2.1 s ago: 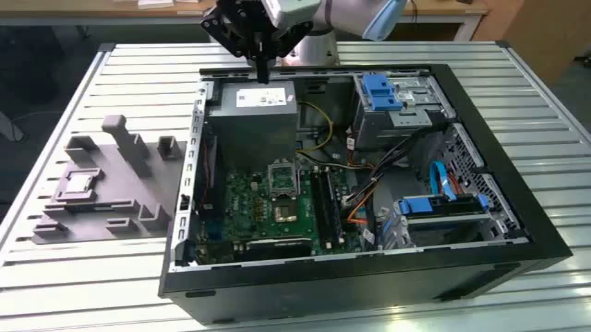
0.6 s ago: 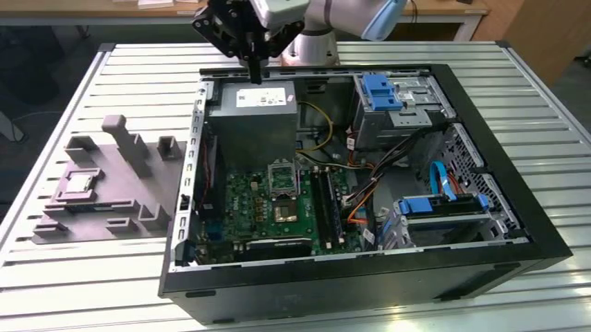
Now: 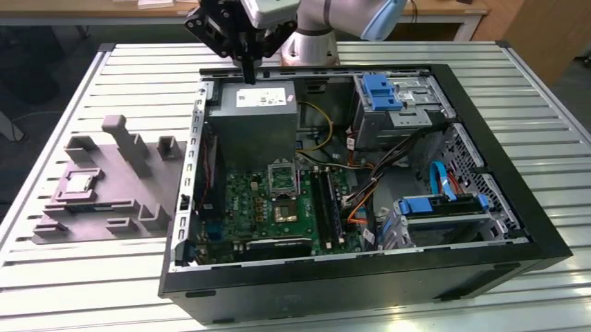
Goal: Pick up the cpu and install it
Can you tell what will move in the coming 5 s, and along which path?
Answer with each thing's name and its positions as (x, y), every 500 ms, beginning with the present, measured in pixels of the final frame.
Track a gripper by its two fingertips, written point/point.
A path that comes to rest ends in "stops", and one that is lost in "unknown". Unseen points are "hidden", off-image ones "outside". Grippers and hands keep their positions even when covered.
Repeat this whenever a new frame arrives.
gripper: (253, 85)/(253, 85) (250, 85)/(249, 85) (246, 85)/(245, 85) (242, 85)/(242, 85) (239, 86)/(238, 86) (234, 86)/(233, 86) (226, 87)/(226, 87) (221, 87)/(220, 87) (216, 88)/(216, 88) (213, 88)/(212, 88) (209, 88)/(209, 88)

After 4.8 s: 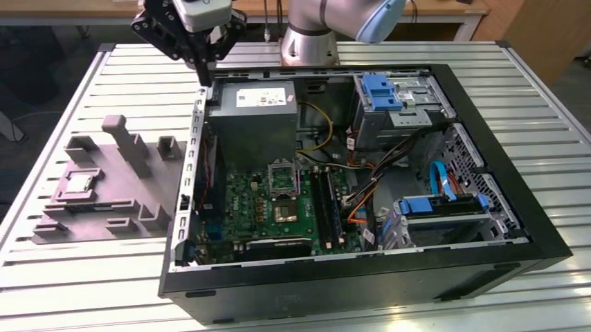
gripper: (211, 88)/(210, 88) (207, 88)/(207, 88) (204, 89)/(203, 89) (200, 89)/(200, 89) (198, 89)/(197, 89) (195, 90)/(194, 90) (192, 90)/(192, 90) (191, 90)/(190, 90) stops

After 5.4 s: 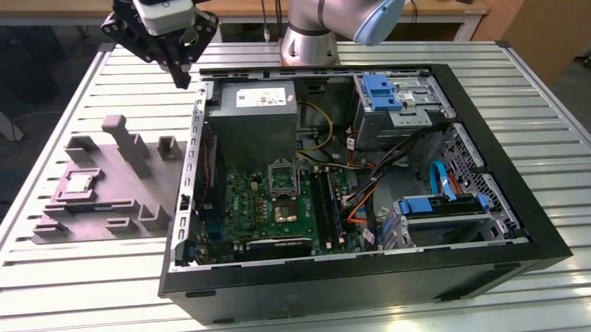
gripper: (186, 91)/(186, 91) (185, 91)/(185, 91) (184, 91)/(183, 91) (183, 91)/(182, 91) (181, 91)/(181, 91) (180, 92)/(180, 92) (179, 92)/(179, 92) (178, 92)/(177, 92) stops

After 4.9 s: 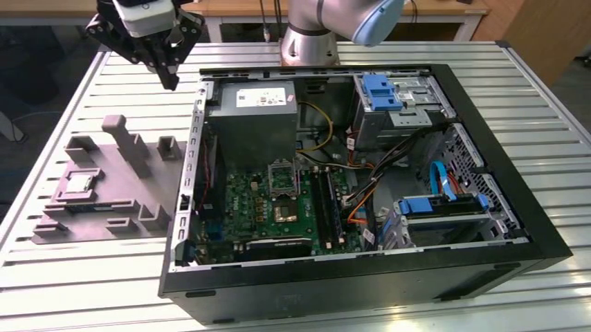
gripper: (175, 92)/(174, 92) (171, 93)/(171, 93) (169, 93)/(168, 93) (167, 93)/(167, 93) (166, 94)/(165, 94) (164, 94)/(163, 94) (162, 95)/(162, 95) (161, 95)/(160, 95) (159, 96)/(158, 96) (148, 97)/(147, 97) (131, 99)/(130, 99)

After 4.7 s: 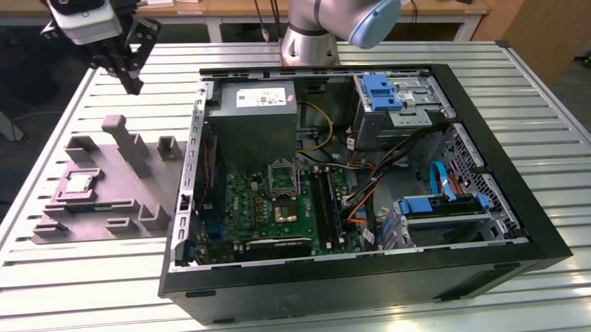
gripper: (141, 98)/(141, 98) (124, 99)/(124, 99) (115, 101)/(114, 101) (112, 101)/(111, 101) (111, 101)/(111, 101) (106, 102)/(106, 102) (90, 103)/(90, 103) (74, 105)/(73, 105) (61, 107)/(60, 107) (52, 109)/(52, 109) (47, 110)/(47, 110)

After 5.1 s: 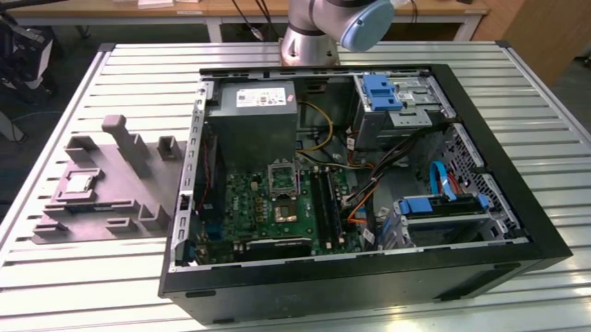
gripper: (46, 110)/(46, 110) (46, 110)/(45, 110) (44, 110)/(44, 110) (33, 111)/(33, 111) (22, 113)/(22, 113) (21, 113)/(20, 113) (21, 113)/(20, 113) (21, 113)/(20, 113) (26, 113)/(15, 113) (32, 113)/(8, 113) (37, 111)/(1, 112)

